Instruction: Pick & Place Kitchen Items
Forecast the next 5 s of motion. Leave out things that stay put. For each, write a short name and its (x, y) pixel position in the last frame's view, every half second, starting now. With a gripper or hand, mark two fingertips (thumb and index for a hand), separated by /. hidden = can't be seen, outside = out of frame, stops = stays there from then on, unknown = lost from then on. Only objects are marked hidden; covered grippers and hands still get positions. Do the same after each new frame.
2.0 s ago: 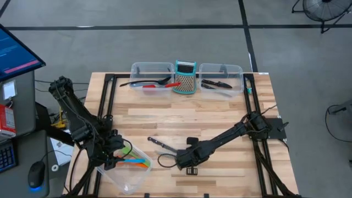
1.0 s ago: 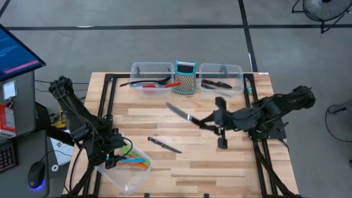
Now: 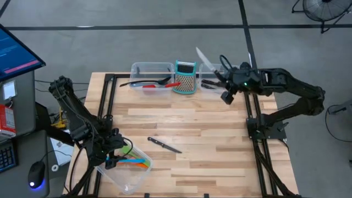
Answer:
large knife with silver blade: (211, 67) (224, 68) (221, 73) (220, 77) (220, 79) (220, 81) (219, 85) (217, 90) stops
robot's right gripper: (221, 82)/(223, 80) (237, 80)/(239, 78) (234, 80)/(235, 77) (233, 80)/(234, 78) (239, 88)/(239, 86) (232, 85)/(232, 82) (230, 85)/(231, 80) (220, 83)/(223, 76) (184, 111)/(186, 103) (163, 141)/(165, 131) (160, 143)/(162, 135)

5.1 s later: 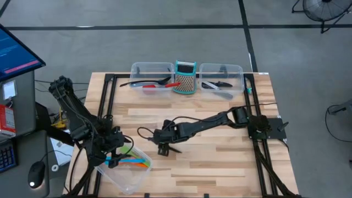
small black-handled knife: (164, 145) (164, 145) (166, 142) (168, 138) (169, 136) (170, 135) (170, 135) (167, 128) (169, 117) (210, 155) (217, 125)
robot's right gripper: (159, 144)/(161, 135) (158, 143)/(161, 135) (163, 139)/(166, 131) (163, 133)/(166, 126) (159, 135)/(162, 127) (160, 136)/(164, 130) (161, 133)/(162, 131) (157, 126)/(157, 124) (164, 116)/(164, 114) (208, 155)/(206, 151) (195, 82)/(196, 80)

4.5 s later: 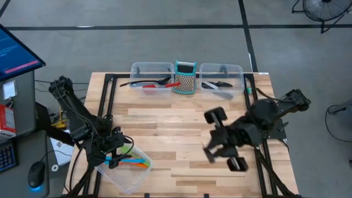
small black-handled knife: (210, 155) (217, 125) (224, 94) (226, 77) (221, 81) (216, 85) (216, 89) stops
robot's left gripper: (132, 143)/(132, 156) (132, 143)/(132, 156) (132, 143)/(132, 156) (133, 142)/(133, 154) (133, 140)/(134, 153) (133, 140)/(134, 153) (133, 142)/(133, 154) (119, 129)/(118, 131) (108, 124)/(108, 124) (111, 135)/(110, 135) (113, 139)/(113, 139)
robot's right gripper: (208, 155)/(206, 151) (195, 82)/(196, 80) (217, 67)/(218, 65) (216, 74)/(217, 73) (211, 82)/(212, 81) (210, 83)/(211, 79) (204, 76)/(206, 69) (223, 59)/(223, 58) (226, 84)/(226, 84) (225, 98)/(225, 98) (221, 105)/(221, 105)

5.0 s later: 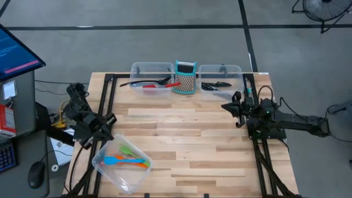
robot's left gripper: (113, 139)/(113, 139) (117, 148)/(117, 148) (119, 146)/(119, 146) (107, 150)/(107, 150) (105, 160)/(105, 160) (128, 144)/(128, 144) (133, 135)/(133, 136) (134, 132)/(134, 133) stops
robot's right gripper: (221, 105)/(221, 105) (220, 109)/(220, 109) (220, 110)/(220, 110) (233, 113)/(233, 113) (227, 114)/(227, 114) (224, 118)/(224, 118) stops

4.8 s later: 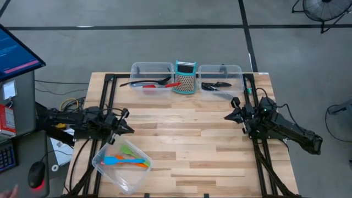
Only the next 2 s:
human hand: (18, 196)/(17, 185) (29, 187)/(23, 176) (40, 178)/(29, 167) (46, 172)/(32, 161) (46, 172)/(31, 162)

